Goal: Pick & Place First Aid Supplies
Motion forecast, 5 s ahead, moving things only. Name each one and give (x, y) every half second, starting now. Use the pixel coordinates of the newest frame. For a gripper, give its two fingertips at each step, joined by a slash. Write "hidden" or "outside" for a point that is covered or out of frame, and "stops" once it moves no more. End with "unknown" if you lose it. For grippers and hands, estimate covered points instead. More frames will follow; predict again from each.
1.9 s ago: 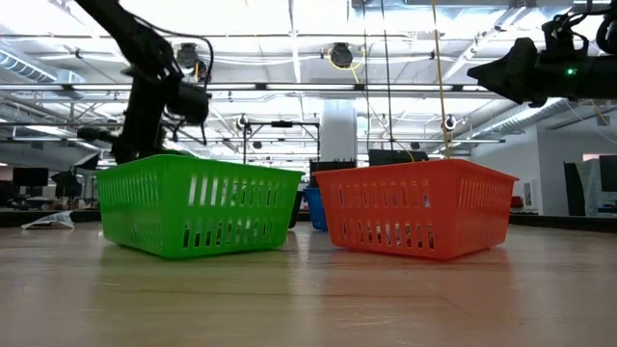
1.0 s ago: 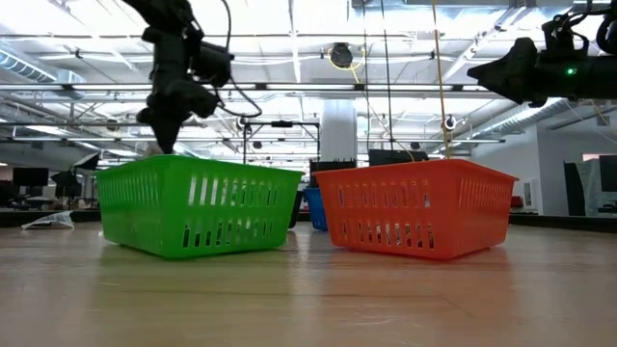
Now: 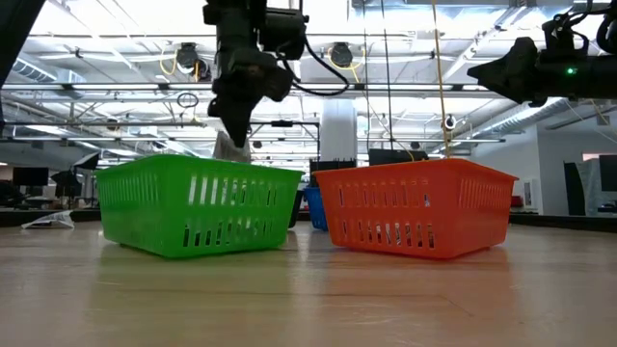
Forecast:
labelled plastic pouch: (50, 221) (50, 221) (50, 221) (50, 221) (50, 221) (50, 221) (50, 221) (50, 221) (48, 221) (49, 212) (86, 151)
robot's left gripper: (238, 146)/(238, 146) (239, 174)/(239, 173) (234, 177)/(244, 173) (188, 165)/(191, 155) (138, 176)/(133, 167) (73, 207)/(53, 205) (81, 217)/(70, 217) (45, 208)/(71, 219) (46, 220)/(68, 228) (71, 218)/(72, 218) (120, 147)/(121, 147)

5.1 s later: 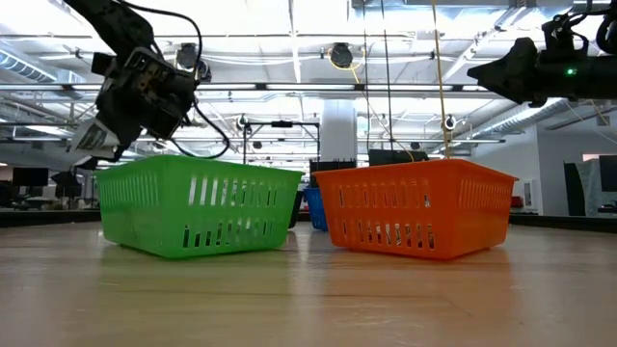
labelled plastic pouch: (94, 139) (195, 143) hidden hidden hidden hidden hidden hidden hidden hidden hidden
robot's left gripper: (122, 143)/(122, 143) (213, 145)/(213, 145) (251, 170)/(251, 170) (254, 180)/(265, 176) (253, 129)/(269, 116) (189, 117)/(200, 114) (173, 118)/(178, 107) (164, 112)/(168, 101) stops

